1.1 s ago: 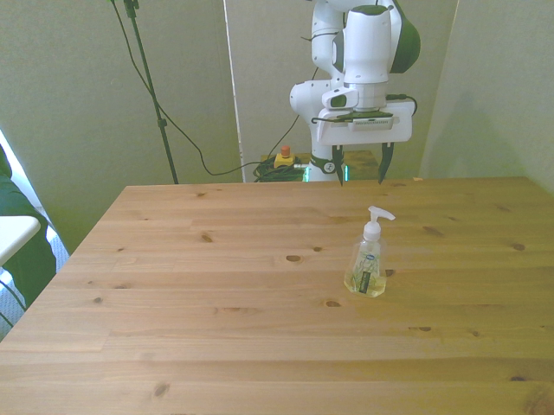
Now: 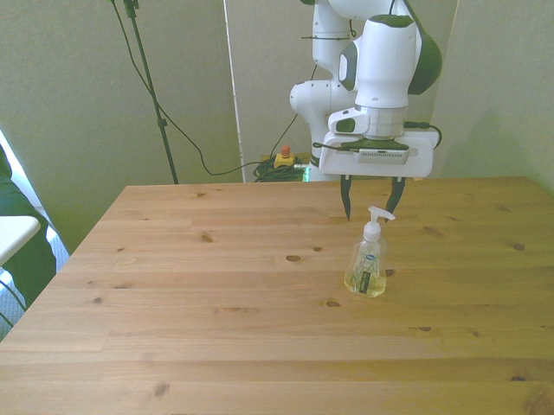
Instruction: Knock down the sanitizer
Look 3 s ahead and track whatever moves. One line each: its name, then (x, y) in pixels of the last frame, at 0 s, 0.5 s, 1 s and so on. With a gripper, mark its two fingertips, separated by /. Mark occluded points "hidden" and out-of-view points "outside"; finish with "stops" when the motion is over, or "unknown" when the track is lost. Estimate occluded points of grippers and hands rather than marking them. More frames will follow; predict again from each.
clear sanitizer pump bottle: (367, 261) (367, 261) (367, 261) (373, 303) (373, 320) (373, 331) (372, 340)
robot gripper: (349, 220)/(386, 220) (357, 238)/(380, 238) (369, 246)/(373, 246) (367, 268)/(371, 268) (360, 269)/(370, 270) (350, 266)/(369, 268) (343, 263)/(368, 266)

